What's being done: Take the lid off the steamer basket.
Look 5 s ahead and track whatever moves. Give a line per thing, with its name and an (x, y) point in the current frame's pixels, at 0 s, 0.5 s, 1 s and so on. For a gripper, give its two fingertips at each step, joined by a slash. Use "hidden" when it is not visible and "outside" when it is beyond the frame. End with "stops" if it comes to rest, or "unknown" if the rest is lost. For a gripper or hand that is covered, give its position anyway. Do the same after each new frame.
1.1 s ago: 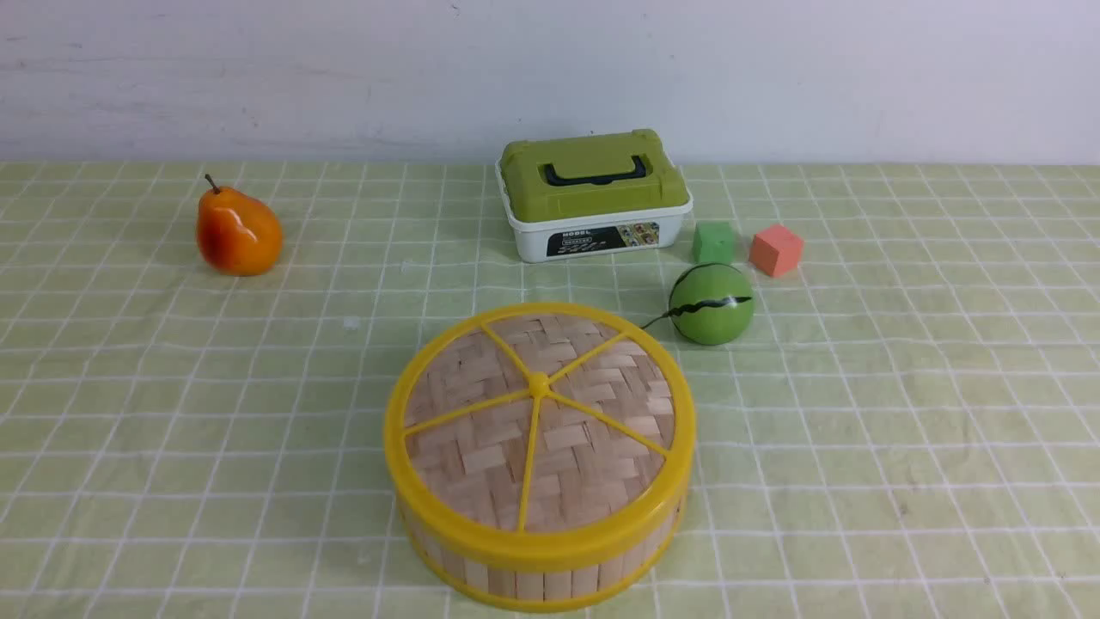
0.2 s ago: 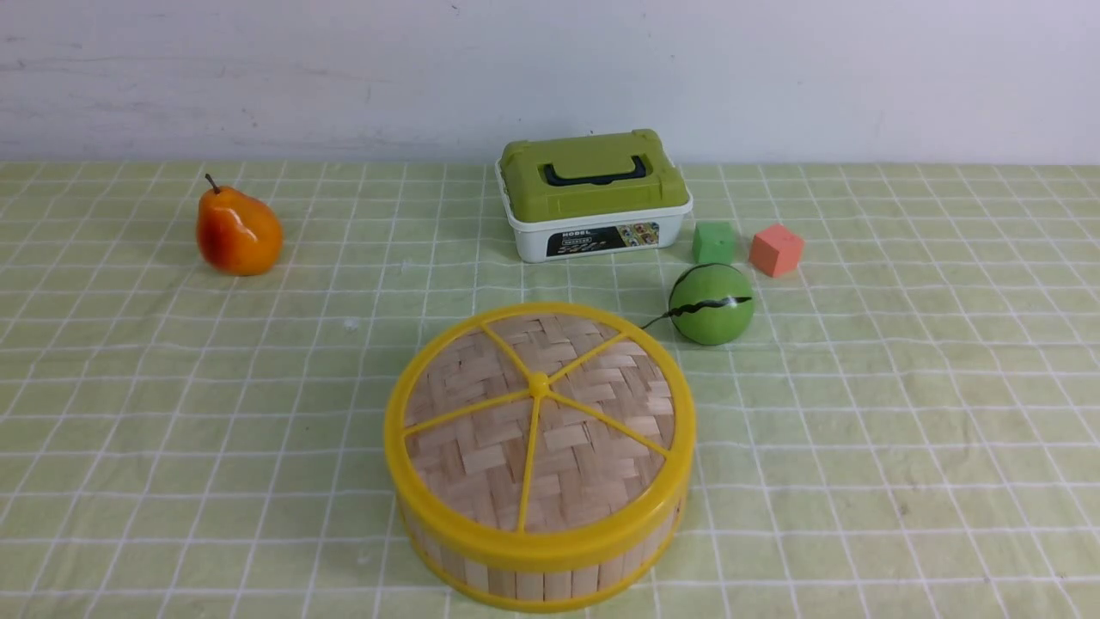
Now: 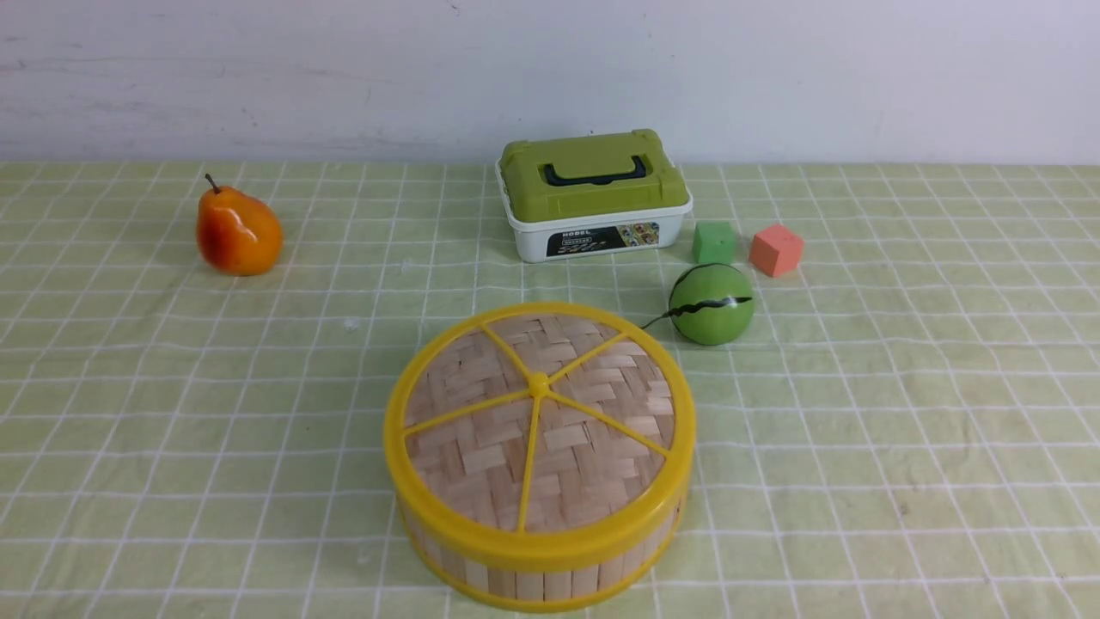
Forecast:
woven bamboo steamer lid with yellow rim: (540, 430) (540, 430) (540, 430) (540, 430) (540, 430) (540, 430) (540, 430) (540, 430) (540, 430) (525, 277) (881, 342)
robot's right gripper: outside outside outside outside outside (788, 248)/(792, 244) (530, 327)/(576, 288) (525, 409)/(559, 378) (530, 398)/(542, 388) (532, 241)/(542, 232) (900, 276)/(913, 267)

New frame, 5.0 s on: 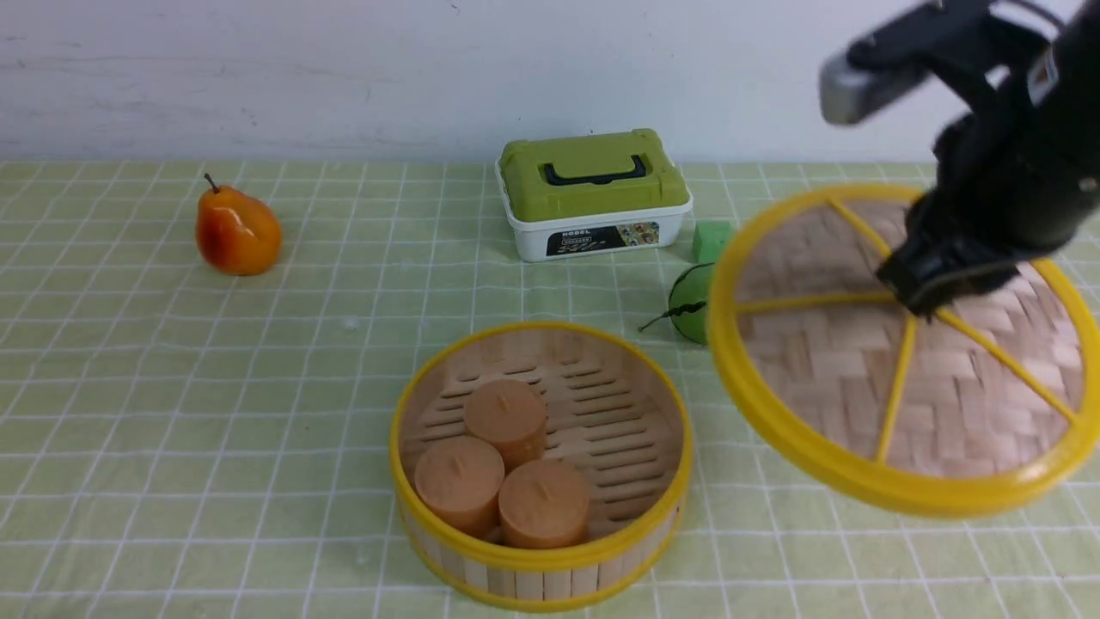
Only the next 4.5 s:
woven bamboo steamer lid with yellow rim: (906, 347) (868, 457) (851, 478) stops
robot's right gripper: (908, 287)/(921, 278) (868, 417)/(880, 413) (847, 422)/(889, 408) (1092, 328)/outside outside outside outside outside stops

